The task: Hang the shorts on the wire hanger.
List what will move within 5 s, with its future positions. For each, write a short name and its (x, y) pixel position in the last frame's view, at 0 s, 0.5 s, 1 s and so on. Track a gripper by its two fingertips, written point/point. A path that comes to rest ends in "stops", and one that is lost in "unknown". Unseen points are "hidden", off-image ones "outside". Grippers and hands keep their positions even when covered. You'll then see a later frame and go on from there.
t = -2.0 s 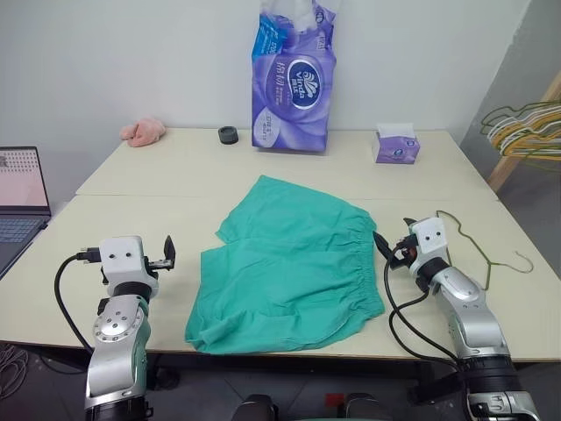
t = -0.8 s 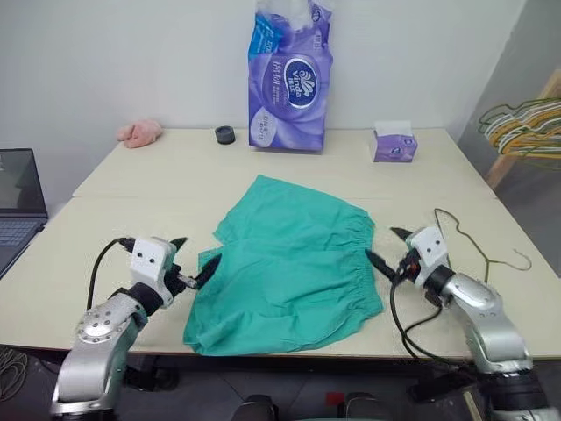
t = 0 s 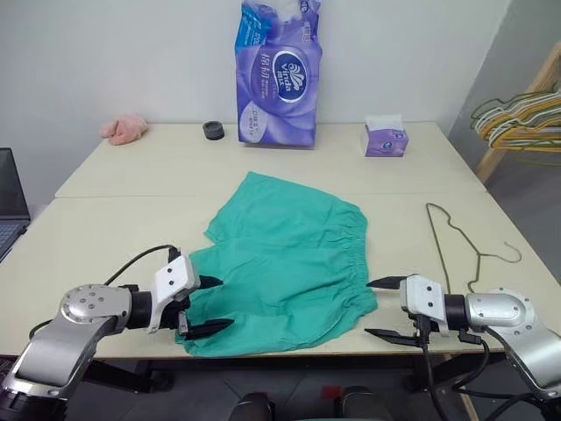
green shorts: (279, 268) (280, 268) (278, 272) (284, 283) (289, 291) (290, 297) (282, 300) (280, 302) (278, 302) (273, 302) (273, 302)
olive green wire hanger: (464, 248) (465, 249) (464, 248) (463, 249) (462, 251) (458, 251) (455, 251) (434, 237) (399, 215) (331, 220) (322, 224)
left gripper: (224, 282)/(234, 321) (216, 304)/(224, 327) (219, 332)/(228, 342) (238, 306)/(247, 325) (258, 267)/(269, 296) (282, 248)/(289, 286) (289, 247)/(291, 286) (265, 217)/(275, 251) (236, 187)/(255, 213) (257, 232)/(265, 261) (267, 253)/(272, 278)
right gripper: (365, 330)/(366, 284) (353, 324)/(352, 281) (361, 307)/(359, 301) (389, 294)/(394, 286) (414, 270)/(429, 260) (441, 263)/(459, 260) (458, 262)/(464, 259) (448, 241)/(452, 237) (422, 212)/(425, 207) (355, 206)/(355, 202) (345, 210)/(345, 206)

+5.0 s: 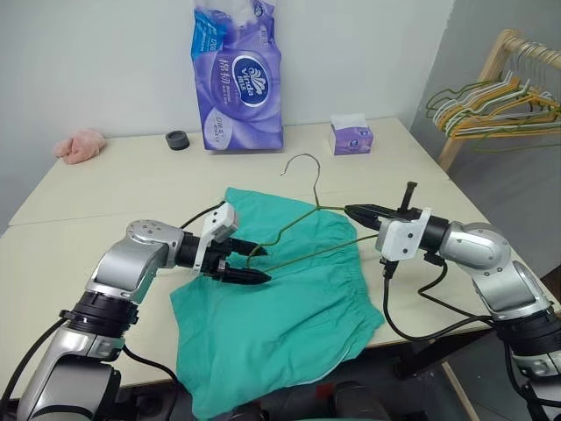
olive green wire hanger: (322, 224) (318, 223) (319, 222) (318, 236) (329, 246) (344, 250) (406, 253) (436, 295) (416, 292) (424, 279) (430, 292)
left gripper: (267, 253)/(272, 278) (264, 267)/(270, 275) (264, 261)/(268, 267) (258, 263)/(262, 269) (265, 265)/(268, 273) (261, 253)/(263, 265) (221, 216)/(231, 231) (244, 239)/(247, 258) (240, 236)/(244, 256) (238, 241)/(242, 260) (248, 246)/(250, 267)
right gripper: (345, 210)/(345, 206) (341, 210)/(342, 206) (373, 244)/(376, 208) (382, 262)/(387, 227) (360, 273)/(361, 251) (375, 275)/(377, 271) (425, 300)/(428, 296) (451, 349)/(454, 345) (436, 344)/(439, 340) (440, 331)/(442, 327) (444, 346)/(447, 341)

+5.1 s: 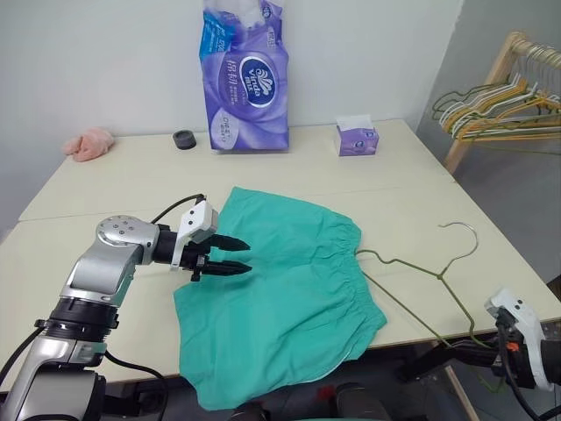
green shorts: (275, 298) (273, 296) (270, 296) (271, 296) (267, 296) (263, 300) (261, 303) stops
olive green wire hanger: (431, 296) (410, 310) (401, 287) (399, 282) (368, 249) (336, 239) (315, 246) (303, 250) (294, 251) (295, 254) (292, 246)
left gripper: (251, 247)/(252, 268) (250, 246)/(252, 267) (248, 242)/(251, 261) (245, 240)/(249, 261) (245, 235)/(250, 255) (250, 215)/(252, 243) (254, 204)/(254, 244) (252, 238)/(256, 276) (251, 259)/(255, 264) (254, 263)/(258, 268) (252, 257)/(256, 261)
right gripper: (445, 350)/(448, 346) (435, 350)/(437, 346) (418, 338)/(421, 333) (410, 334)/(412, 331) (367, 293)/(369, 289) (350, 277)/(352, 273) (346, 275)/(347, 270) (339, 268)/(341, 263) (347, 268)/(349, 259) (408, 278)/(409, 249) (390, 298)/(399, 273)

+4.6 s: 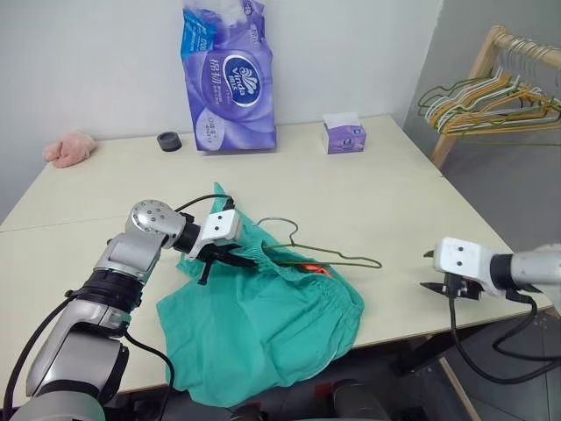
green shorts: (258, 304) (257, 304) (255, 304) (257, 305) (264, 310) (276, 314) (284, 311) (289, 309) stops
olive green wire hanger: (295, 251) (292, 245) (289, 239) (287, 236) (283, 242) (280, 256) (285, 259) (295, 255) (298, 257) stops
left gripper: (253, 261)/(257, 265) (252, 256)/(256, 260) (251, 252)/(254, 255) (249, 250)/(252, 254) (243, 256)/(246, 260) (237, 265)/(240, 270) (241, 264)/(244, 269) (253, 261)/(256, 265) (257, 265)/(260, 268) (259, 264)/(261, 270) (256, 250)/(261, 272)
right gripper: (420, 284)/(423, 255) (383, 302)/(393, 278) (346, 319)/(363, 301) (344, 318)/(356, 305) (360, 303)/(362, 299) (374, 293)/(376, 288) (372, 281)/(375, 276) (367, 274)/(372, 259) (366, 286)/(375, 257) (351, 285)/(357, 265) (355, 282)/(357, 276)

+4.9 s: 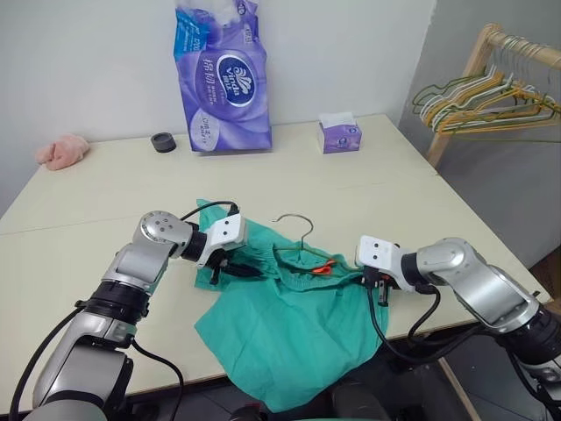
green shorts: (291, 307) (296, 307) (301, 306) (315, 303) (328, 301) (328, 300) (326, 298) (325, 297) (325, 299) (330, 301) (342, 306)
olive green wire hanger: (299, 256) (311, 256) (322, 256) (341, 253) (356, 254) (355, 247) (350, 248) (345, 253) (344, 255) (353, 263) (365, 269)
left gripper: (258, 251)/(263, 275) (248, 245)/(251, 262) (238, 240)/(240, 250) (235, 238)/(236, 244) (239, 231)/(242, 240) (246, 212)/(254, 238) (266, 222)/(270, 255) (267, 237)/(269, 263) (261, 245)/(263, 252) (258, 244)/(260, 251) (256, 243)/(257, 248)
right gripper: (353, 281)/(355, 275) (363, 285)/(365, 281) (373, 290)/(375, 286) (390, 292)/(393, 288) (405, 296)/(407, 291) (403, 291)/(405, 288) (400, 288)/(402, 284) (395, 288)/(398, 284) (396, 289)/(399, 285) (407, 296)/(410, 292) (421, 303)/(423, 300)

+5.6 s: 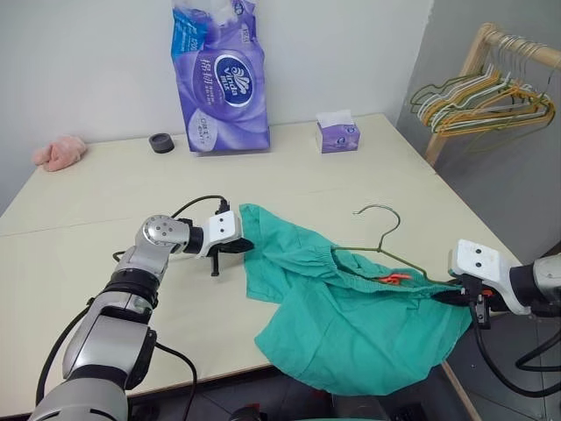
green shorts: (354, 305) (395, 281) (447, 251) (498, 221) (538, 220) (547, 227) (551, 239) (555, 243) (557, 244) (558, 273) (559, 316)
left gripper: (253, 244)/(254, 247) (302, 240)/(303, 244) (359, 235)/(360, 240) (416, 230)/(417, 236) (452, 220)/(453, 226) (506, 191)/(507, 198) (507, 186)/(508, 193) (497, 185)/(497, 192) (427, 181)/(428, 187) (261, 201)/(264, 203) (153, 237)/(159, 237)
right gripper: (431, 297)/(434, 294) outside outside outside outside outside outside outside outside (387, 188)/(422, 169) (316, 215)/(345, 196)

